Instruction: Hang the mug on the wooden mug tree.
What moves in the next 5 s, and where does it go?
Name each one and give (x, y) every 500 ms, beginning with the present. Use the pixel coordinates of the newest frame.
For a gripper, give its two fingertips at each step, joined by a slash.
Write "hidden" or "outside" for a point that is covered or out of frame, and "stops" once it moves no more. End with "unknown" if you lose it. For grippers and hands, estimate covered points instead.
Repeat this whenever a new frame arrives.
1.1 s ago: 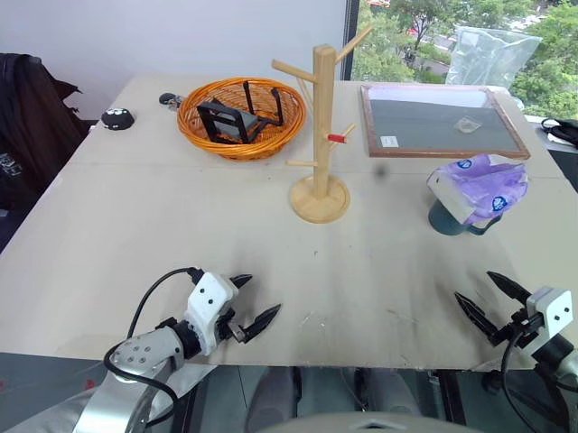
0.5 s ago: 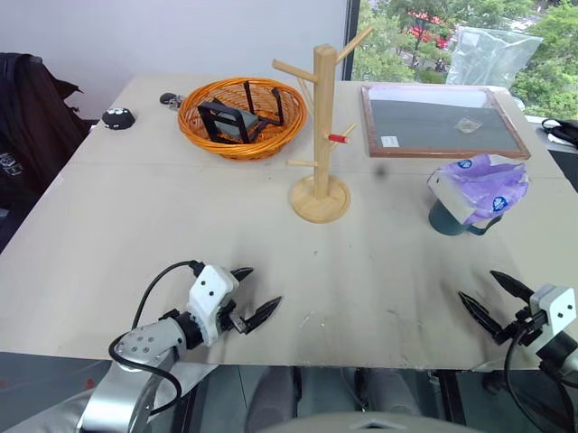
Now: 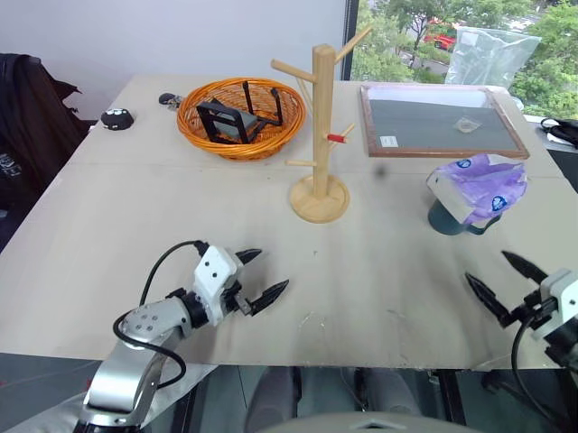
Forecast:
purple tissue pack: (478, 188) (478, 188) (508, 203) (545, 221) (558, 253) (542, 278) (552, 276) stops
teal mug with yellow interior: (464, 205) (464, 205) (464, 205) (464, 205) (464, 205) (464, 205) (464, 204) (464, 202) (462, 200) (463, 204) (438, 188)
left gripper: (263, 250)/(290, 280) (303, 216)/(329, 258) (318, 224)/(339, 270) (334, 238)/(349, 290) (349, 247)/(359, 303) (344, 240)/(355, 295) (336, 213)/(354, 264) (339, 210)/(358, 261) (339, 210)/(359, 259) (340, 209)/(361, 259) (316, 199)/(341, 242)
right gripper: (465, 272)/(501, 251) (438, 199)/(483, 165) (476, 219)/(504, 193) (530, 234)/(546, 219) (541, 254)/(561, 243) (494, 245)/(540, 230) (471, 226)/(505, 220) (472, 220)/(495, 215) (474, 216)/(489, 210) (475, 215)/(488, 208) (453, 180)/(459, 171)

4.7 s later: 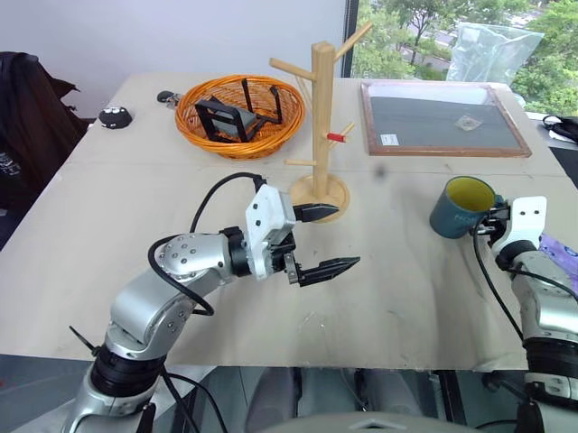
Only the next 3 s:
teal mug with yellow interior: (464, 207) (421, 176) (388, 174) (355, 173) (319, 167) (325, 168) (331, 169)
left gripper: (340, 208)/(361, 258) (301, 192)/(327, 232) (287, 187)/(315, 223) (272, 182)/(302, 214) (262, 177)/(294, 206) (275, 216)/(305, 245) (287, 256)/(316, 284)
right gripper: (477, 216)/(490, 208) (437, 156)/(439, 146) (404, 155)/(405, 144) (370, 153)/(371, 141) (347, 163)/(349, 129) (374, 216)/(389, 189) (401, 269)/(429, 248)

